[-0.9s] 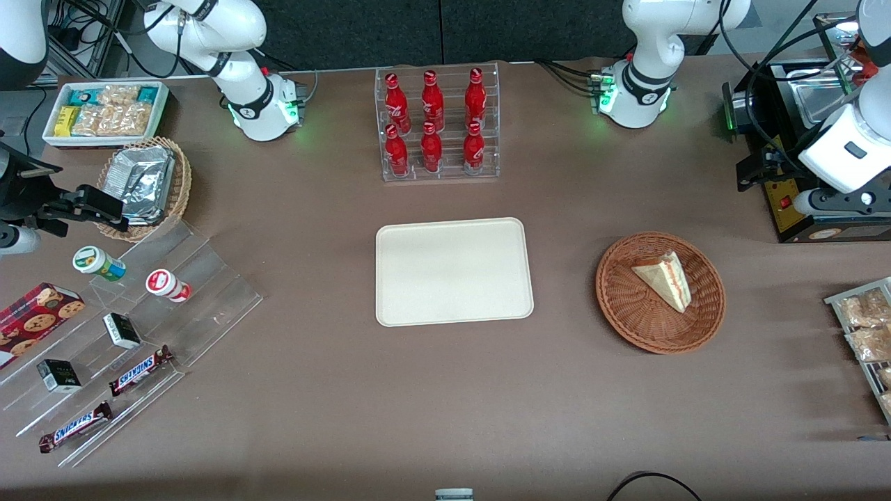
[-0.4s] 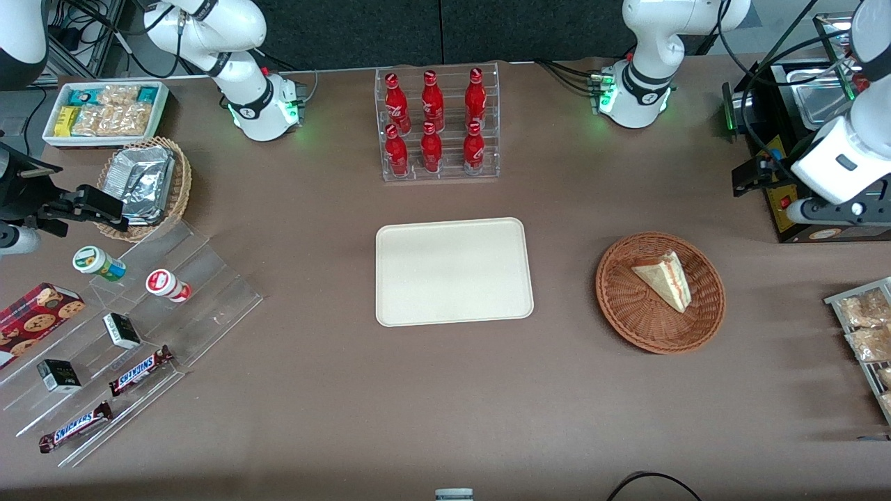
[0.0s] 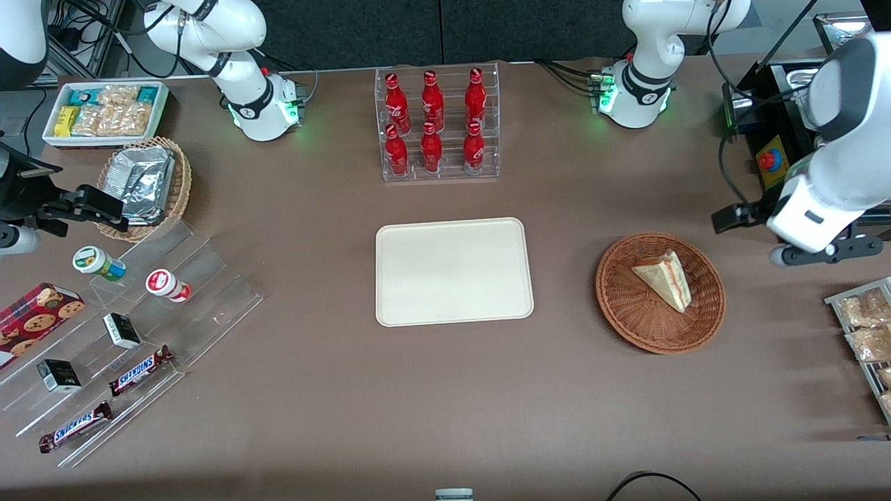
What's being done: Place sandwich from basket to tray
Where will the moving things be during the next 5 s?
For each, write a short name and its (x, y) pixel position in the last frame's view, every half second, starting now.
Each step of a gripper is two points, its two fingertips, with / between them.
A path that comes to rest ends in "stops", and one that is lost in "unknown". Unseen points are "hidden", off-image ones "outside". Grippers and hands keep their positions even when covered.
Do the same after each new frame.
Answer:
triangular sandwich: (665, 278) (665, 278) (665, 278) (665, 278) (667, 278) (670, 276) (673, 274) (628, 260) (554, 252) (494, 251) (472, 254)
gripper: (719, 228)/(771, 220) (691, 261)/(730, 243) (671, 267)/(703, 246) (661, 271)/(689, 249) (656, 277)/(683, 255) (656, 276)/(674, 261) (668, 267)/(676, 260) (634, 237)/(645, 232) (545, 232)/(556, 230) (490, 232)/(497, 231) (464, 238)/(470, 237)

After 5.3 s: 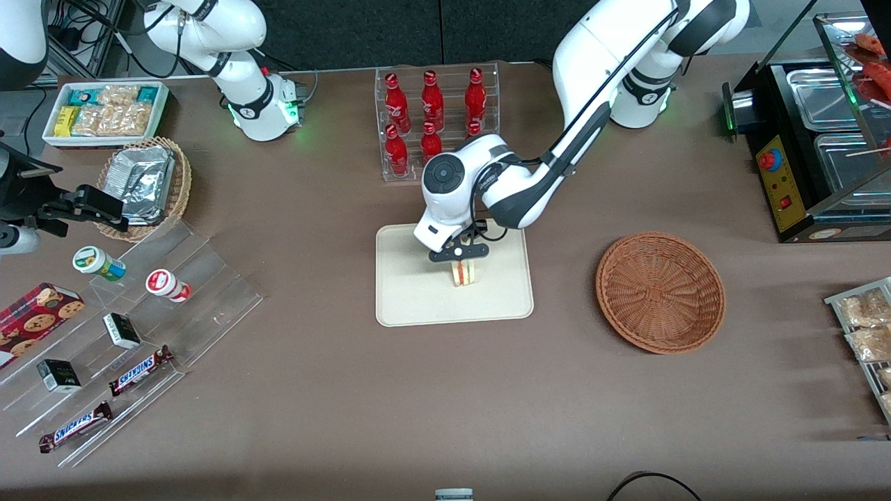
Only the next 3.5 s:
gripper: (457, 243)/(463, 242) (449, 244)/(466, 242) (449, 252)/(487, 244) (521, 245)/(566, 229) (615, 220)/(668, 210) (692, 208)/(749, 202) (734, 186)/(792, 183) (752, 170)/(810, 169)

